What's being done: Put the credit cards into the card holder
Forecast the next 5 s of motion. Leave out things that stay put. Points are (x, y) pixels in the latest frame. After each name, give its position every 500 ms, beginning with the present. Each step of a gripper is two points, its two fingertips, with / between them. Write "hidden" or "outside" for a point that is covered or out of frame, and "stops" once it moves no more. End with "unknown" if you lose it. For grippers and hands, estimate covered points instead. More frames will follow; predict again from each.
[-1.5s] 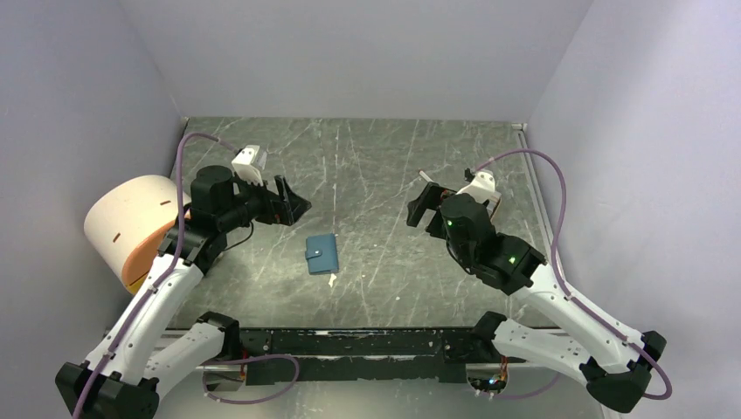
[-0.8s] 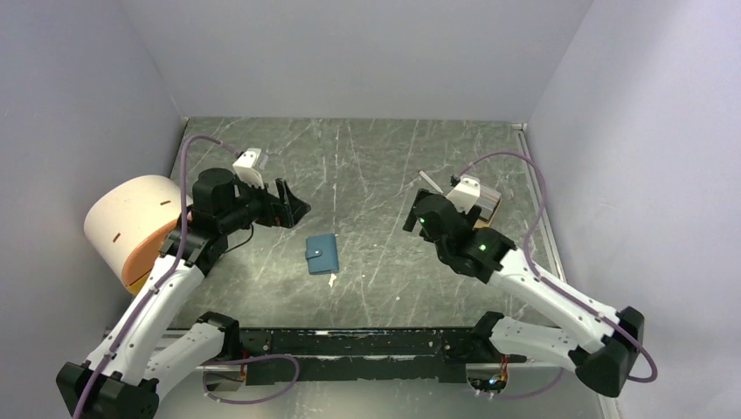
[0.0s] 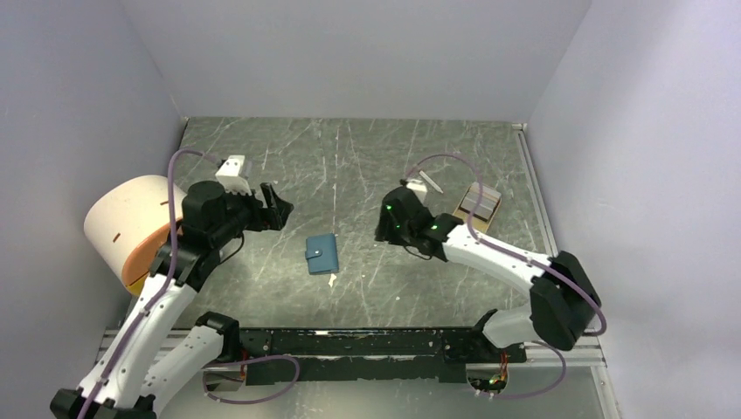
blue card holder: (322, 253) (323, 255) (324, 256) (351, 277) (351, 277) (349, 278) (348, 281) (347, 281) (347, 267) (350, 243) (347, 237)
robot's left gripper: (263, 202)/(290, 203) (237, 198)/(266, 196) (228, 198)/(258, 195) (222, 198)/(252, 193) (213, 200)/(244, 193) (213, 201)/(245, 193) (214, 201)/(246, 194) (214, 201)/(247, 194) (219, 201)/(249, 194) (278, 212)/(297, 210) (307, 223)/(317, 227)
robot's right gripper: (377, 232)/(394, 234) (323, 240)/(335, 240) (330, 245)/(341, 244) (358, 266)/(372, 266) (341, 265)/(353, 259) (341, 271)/(345, 268) (340, 271)/(348, 266) (339, 280)/(348, 273) (342, 269)/(343, 269) (347, 228)/(347, 228) (349, 226)/(350, 226)

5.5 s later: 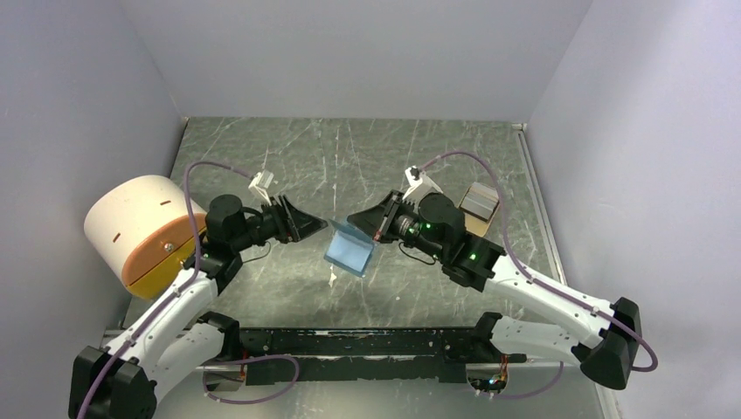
blue card holder: (350, 248) (351, 216) (342, 200) (348, 207) (360, 212) (347, 249) (345, 262) (356, 266) (362, 263) (355, 262) (361, 263)
robot's left gripper: (316, 222)/(326, 222) (316, 224)/(321, 218) (318, 219)/(316, 213) (328, 207)/(328, 207) (335, 206)/(335, 206) (337, 236)/(337, 236) (335, 246)/(336, 246) (335, 249)/(339, 247) (339, 256)/(348, 249) (336, 252)/(349, 243) (329, 261)/(345, 252)
robot's right gripper: (351, 216)/(351, 216) (350, 183)/(350, 183) (343, 175)/(343, 175) (345, 178)/(345, 178) (378, 200)/(388, 204) (379, 231)/(402, 233) (345, 257)/(373, 253) (359, 259)/(367, 258) (369, 255)/(374, 255) (367, 251)/(371, 252) (377, 258)/(380, 259)

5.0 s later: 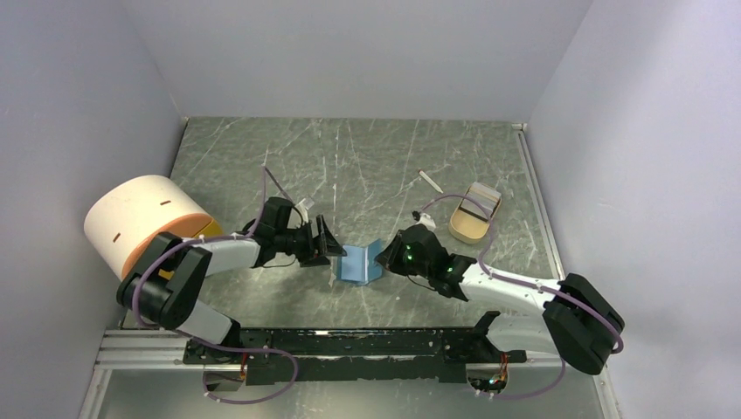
robot's left gripper: (330, 262)/(346, 253) (339, 262)/(353, 254) (344, 263)/(356, 257) (351, 256)/(352, 256) (346, 246)/(346, 246) (341, 249)/(341, 249) (331, 252)/(337, 251) stops
robot's right gripper: (377, 257)/(380, 258) (379, 257)/(382, 258) (383, 261)/(386, 262) (381, 261)/(388, 264) (393, 257)/(406, 262) (401, 223)/(420, 226) (436, 199)/(460, 194) (464, 208)/(485, 198) (468, 210)/(483, 197) (472, 206)/(486, 191) (474, 201)/(486, 188)

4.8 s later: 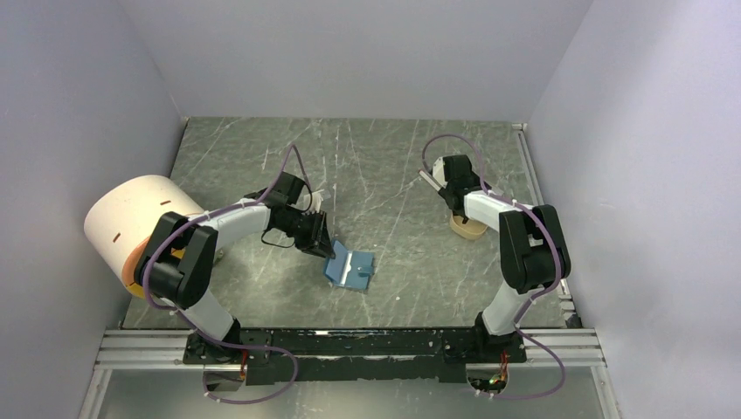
blue card holder: (350, 267) (350, 267) (350, 267) (350, 267) (356, 263) (367, 252) (363, 256) stops
grey credit card with black stripe: hidden hidden hidden hidden hidden hidden (377, 237) (367, 251) (365, 255) stops
robot's left gripper: (332, 256)/(335, 256) (332, 257)/(335, 256) (332, 256)/(335, 256) (332, 256)/(335, 256) (339, 253)/(339, 253) (349, 245)/(350, 245) (344, 256)/(348, 254) (338, 263)/(341, 262) (338, 266)/(338, 266) stops
robot's right gripper: (474, 202)/(486, 189) (476, 195)/(485, 186) (479, 193)/(482, 189) (476, 196)/(476, 196) (463, 188)/(463, 188) (427, 177)/(428, 177) (383, 229)/(383, 229) (370, 248)/(371, 248) stops

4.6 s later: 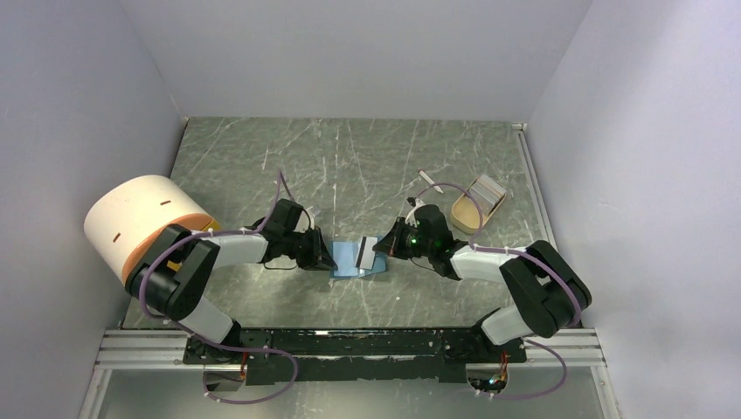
robot's left gripper: (335, 268)/(337, 268) (335, 269)/(337, 268) (335, 269)/(337, 268) (339, 271)/(343, 269) (343, 268)/(344, 268) (344, 268)/(345, 268) (343, 268)/(346, 267) (340, 258)/(341, 258) (348, 256)/(348, 256) (346, 258)/(346, 258) (343, 262)/(344, 262)
robot's right gripper: (375, 247)/(375, 247) (372, 252)/(372, 252) (366, 255)/(366, 255) (361, 255)/(368, 256) (362, 256)/(369, 257) (356, 257)/(361, 259) (357, 260)/(361, 261) (366, 259)/(370, 260) (365, 260)/(368, 261) (373, 255)/(381, 255) (405, 195)/(422, 194)

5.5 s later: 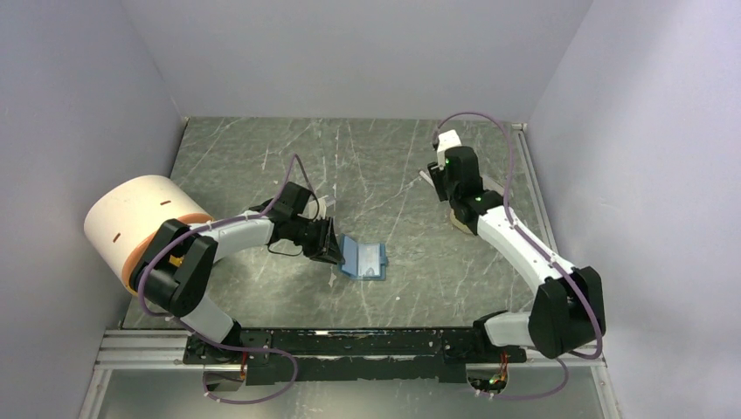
robot's right gripper: (445, 183)/(463, 177) (468, 190)/(485, 182) (480, 198)/(495, 188) (484, 195)/(494, 187) (480, 196)/(490, 189) (482, 199)/(494, 189) (486, 194)/(490, 191) (481, 197)/(481, 197) (469, 190)/(469, 190) (467, 185)/(467, 185) (480, 193)/(480, 193)

